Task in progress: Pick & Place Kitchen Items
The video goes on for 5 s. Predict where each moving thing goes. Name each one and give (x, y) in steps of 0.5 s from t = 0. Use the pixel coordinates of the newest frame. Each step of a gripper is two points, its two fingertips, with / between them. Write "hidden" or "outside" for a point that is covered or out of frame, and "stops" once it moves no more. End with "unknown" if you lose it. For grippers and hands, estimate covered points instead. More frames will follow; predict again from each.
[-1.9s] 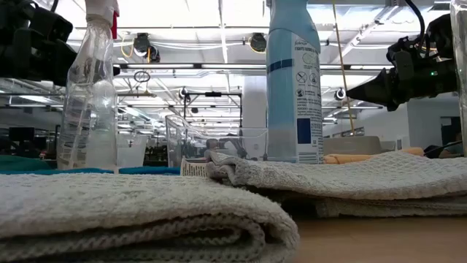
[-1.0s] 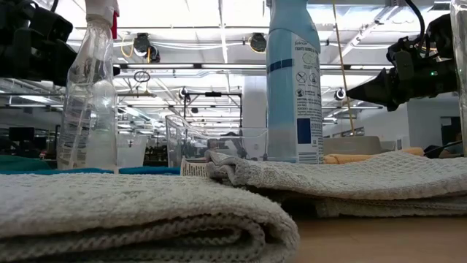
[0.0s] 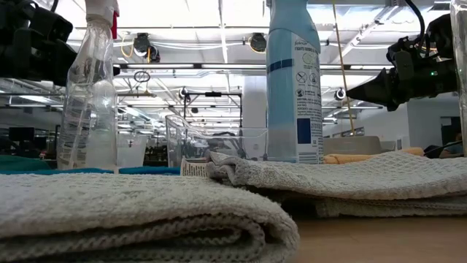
robot's left gripper: (119, 71)/(113, 68) (119, 71)/(113, 68) (119, 71)/(113, 68) (119, 71)/(113, 68) (119, 71)/(113, 68) (119, 71)/(113, 68) (119, 71)/(113, 68) (117, 73)/(110, 60) (92, 46)/(75, 32) (97, 58)/(82, 42) (93, 56)/(59, 28)

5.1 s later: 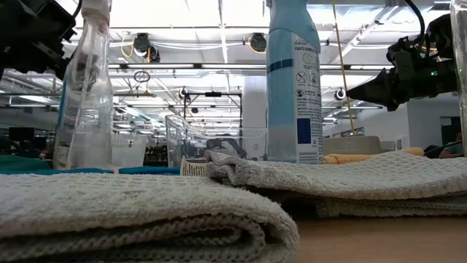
Windex spray bottle: (85, 98) (86, 98) (87, 98) (105, 99) (118, 103) (122, 106) (122, 107) (121, 106) (121, 106) (123, 103) (131, 87)
robot's left gripper: (97, 60)/(63, 32) (110, 59)/(76, 36) (119, 56)/(85, 35) (138, 60)/(117, 43) (146, 75)/(142, 63) (144, 79)/(145, 69) (144, 80)/(144, 71) (144, 77)/(143, 73) (144, 77)/(143, 73) (144, 77)/(143, 73) (149, 56)/(148, 51)

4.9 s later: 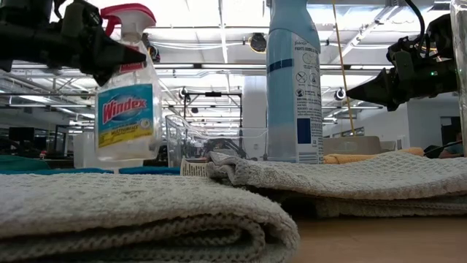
Windex spray bottle: (129, 92) (136, 66) (146, 43) (161, 47) (173, 52) (181, 59) (188, 66) (190, 66) (191, 62) (193, 66) (198, 82)
robot's left gripper: (147, 61)/(146, 56) (154, 37)/(154, 31) (160, 16)/(159, 9) (175, 16)/(177, 11) (184, 25)/(187, 21) (193, 39)/(196, 35) (196, 45)/(199, 42) (197, 44)/(200, 40) (198, 40)/(200, 37) (200, 44)/(202, 40) (206, 63)/(210, 60)

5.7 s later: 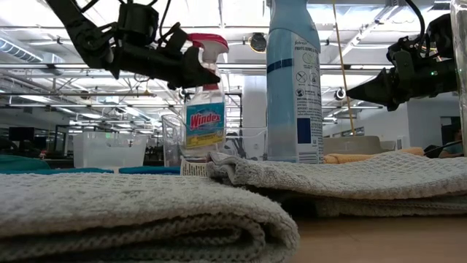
Windex spray bottle: (205, 104) (207, 110) (210, 119) (210, 120) (210, 120) (209, 120) (209, 119) (207, 118) (203, 117) (201, 116) (199, 116)
robot's left gripper: (215, 80)/(219, 79) (215, 85)/(218, 83) (220, 95)/(223, 94) (218, 100)/(224, 95) (217, 97)/(226, 90) (207, 83)/(216, 78) (198, 82)/(206, 76) (194, 76)/(201, 72) (181, 80)/(188, 78) (178, 87)/(184, 85) (165, 74)/(169, 68)

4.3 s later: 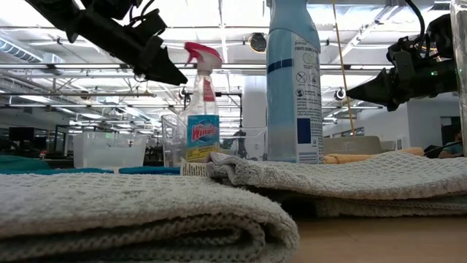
robot's left gripper: (180, 83)/(186, 81) (172, 84)/(177, 81) (161, 55)/(160, 40) (159, 48)/(155, 29) (159, 49)/(155, 30) (159, 49)/(155, 30) (159, 50)/(156, 30) (162, 60)/(163, 42) (167, 74)/(169, 59) stops
robot's right gripper: (345, 113)/(345, 113) (345, 113)/(345, 113) (345, 113)/(345, 113) (346, 108)/(346, 108) (343, 102)/(343, 102) outside outside outside outside outside outside

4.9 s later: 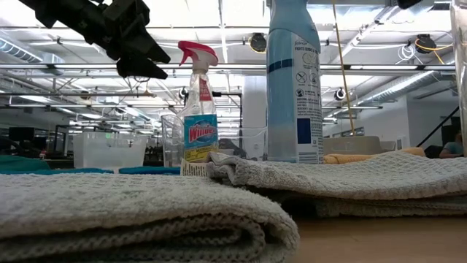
clear bottle with yellowish liquid: (463, 77) (463, 77) (463, 77) (463, 77) (464, 77) (462, 76) (456, 73) (454, 72) (454, 72) (440, 69) (397, 62)
robot's right gripper: outside outside outside/(426, 20) outside/(435, 13) outside/(461, 4) outside/(445, 3) outside/(412, 5) outside outside outside outside

